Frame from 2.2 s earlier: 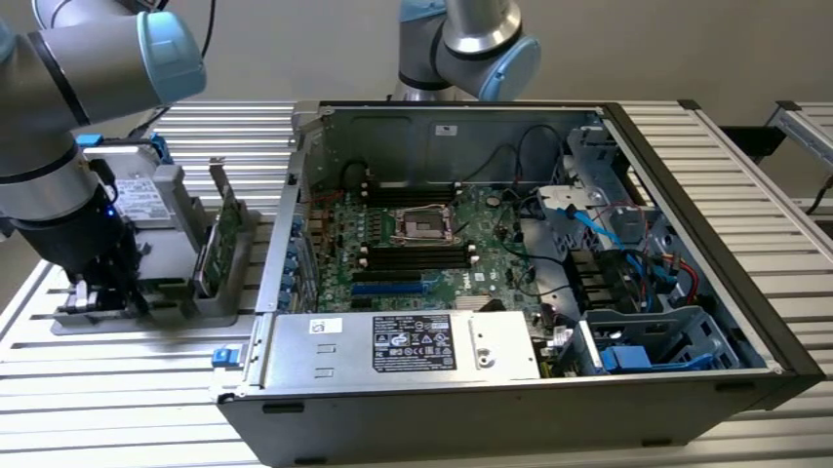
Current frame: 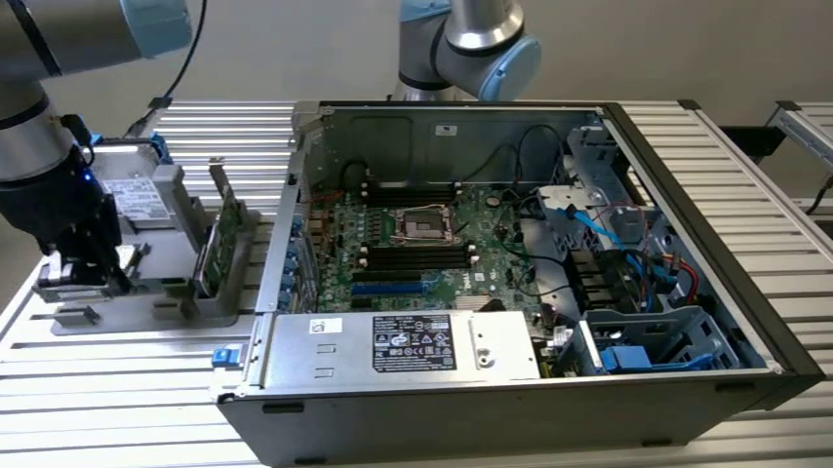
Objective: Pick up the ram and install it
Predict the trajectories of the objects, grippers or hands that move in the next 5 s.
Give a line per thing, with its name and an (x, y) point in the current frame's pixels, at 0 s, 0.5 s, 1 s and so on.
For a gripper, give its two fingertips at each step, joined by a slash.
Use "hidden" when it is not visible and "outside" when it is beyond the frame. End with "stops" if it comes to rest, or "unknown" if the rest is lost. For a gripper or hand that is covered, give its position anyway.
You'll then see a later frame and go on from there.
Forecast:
green RAM stick: (103, 289) (94, 278) (85, 267) (85, 257) (90, 247) (96, 235) (105, 224) (115, 214) (139, 203) (162, 194) (183, 186)
gripper: (118, 288)/(117, 291) (110, 277)/(109, 280) (104, 265)/(103, 267) (103, 255)/(102, 257) (111, 245)/(110, 247) (118, 232)/(117, 235) (125, 221)/(124, 223) (141, 211)/(141, 213) (163, 201)/(162, 203) (185, 191)/(184, 194) (208, 182)/(207, 184)

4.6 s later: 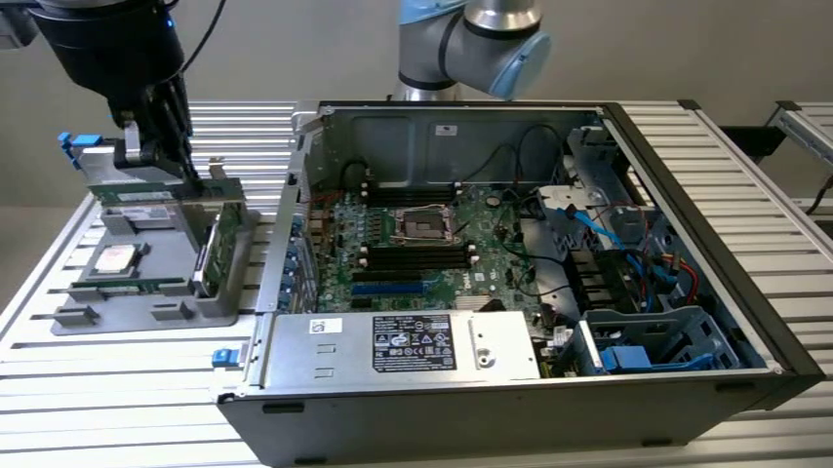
green RAM stick: (167, 192) (187, 184) (211, 174) (237, 164) (261, 155) (285, 145) (310, 138) (335, 138) (360, 141) (384, 146) (391, 150)
gripper: (189, 189)/(189, 192) (212, 180)/(212, 183) (236, 170)/(236, 173) (259, 161)/(259, 163) (282, 151)/(282, 154) (306, 142)/(306, 145) (330, 133)/(330, 136) (354, 133)/(355, 135) (379, 138)/(379, 141) (401, 143)/(402, 145) (415, 147)/(415, 150)

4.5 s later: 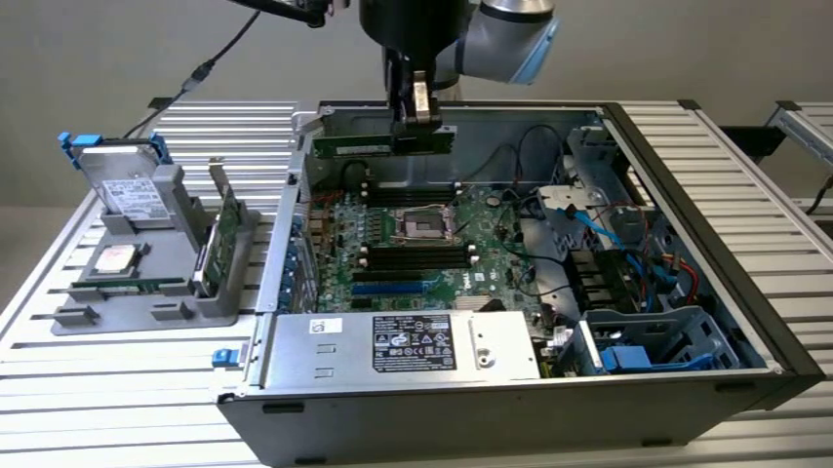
green RAM stick: (384, 146) (391, 150) (398, 155) (405, 160) (410, 164) (411, 162) (411, 161) (412, 159) (415, 158) stops
gripper: (401, 143)/(402, 145) (415, 147)/(415, 150) (420, 152)/(420, 155) (425, 157)/(425, 160) (427, 161)/(428, 163) (427, 161)/(428, 163) (427, 160)/(427, 162) (427, 155)/(428, 158) (434, 152)/(434, 155) stops

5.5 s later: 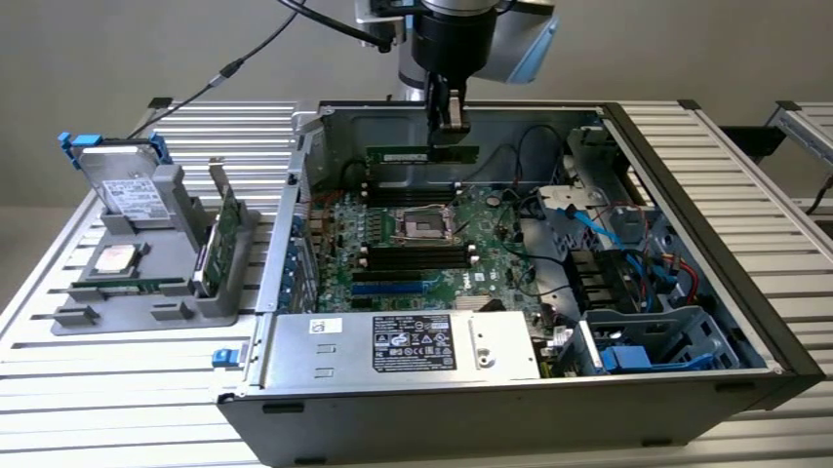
green RAM stick: (423, 155) (422, 159) (422, 163) (422, 166) (422, 172) (422, 178) (424, 185) (425, 191) (426, 198) (428, 204) (428, 210)
gripper: (436, 153)/(436, 155) (436, 153)/(436, 155) (436, 158)/(436, 161) (436, 164)/(436, 166) (436, 169)/(437, 171) (437, 175)/(437, 177) (437, 184)/(437, 186) (436, 191)/(437, 193) (437, 197)/(438, 199) (441, 202)/(441, 204) (442, 208)/(443, 210)

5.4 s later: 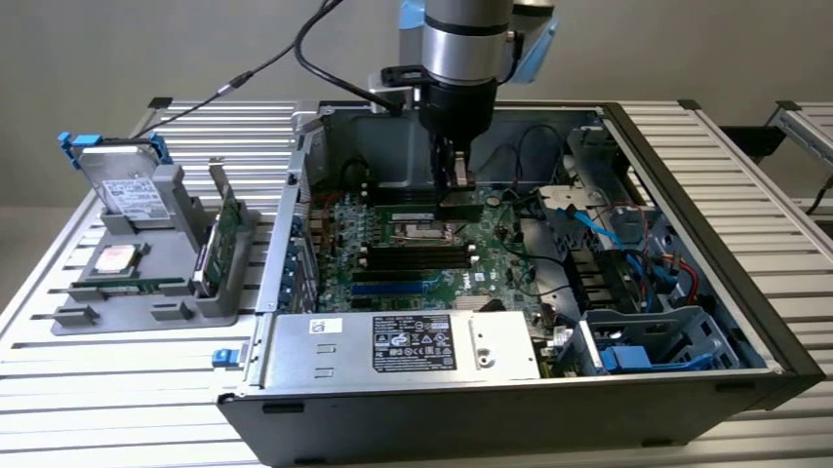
green RAM stick: (427, 213) (420, 219) (415, 225) (416, 231) (416, 237) (417, 241) (418, 243) (418, 246) stops
gripper: (442, 211)/(443, 213) (436, 217)/(437, 219) (427, 223)/(427, 225) (427, 228)/(427, 230) (429, 234)/(429, 236) (430, 240)/(431, 242) (430, 241)/(431, 244) (431, 244)/(432, 246) stops

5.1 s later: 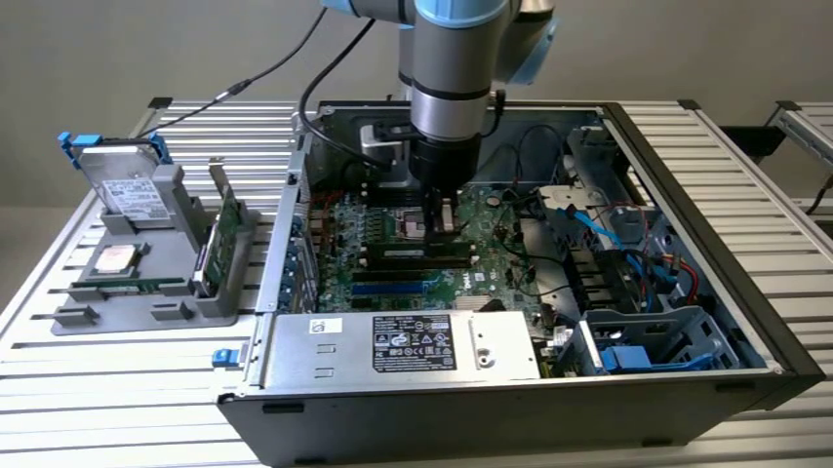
gripper: (432, 249)/(432, 251) (432, 250)/(433, 252) (432, 251)/(433, 253) (432, 251)/(433, 253) (432, 252)/(433, 254) (432, 252)/(433, 254) (432, 252)/(432, 254) (432, 253)/(432, 255) (431, 249)/(433, 258) (429, 240)/(434, 261) (427, 231)/(433, 256)

